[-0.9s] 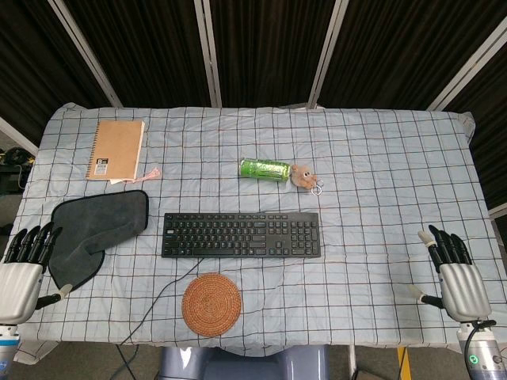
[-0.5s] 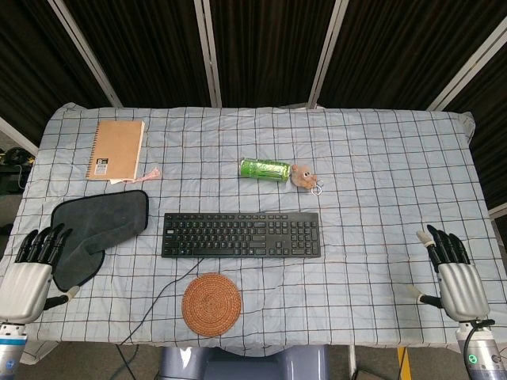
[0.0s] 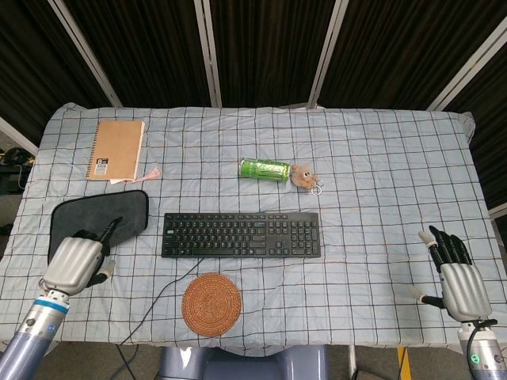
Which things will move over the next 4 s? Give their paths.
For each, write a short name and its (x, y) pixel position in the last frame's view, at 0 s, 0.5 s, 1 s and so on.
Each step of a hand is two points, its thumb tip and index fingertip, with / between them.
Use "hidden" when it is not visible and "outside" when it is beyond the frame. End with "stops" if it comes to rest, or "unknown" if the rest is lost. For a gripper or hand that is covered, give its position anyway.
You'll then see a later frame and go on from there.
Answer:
left hand: (113, 263)/(121, 218) (149, 257)/(163, 230) (181, 266)/(198, 243) (188, 268)/(207, 246) (190, 272)/(207, 250) (192, 274)/(207, 252) (194, 267)/(208, 247) (168, 260)/(183, 222) (97, 275)/(98, 220)

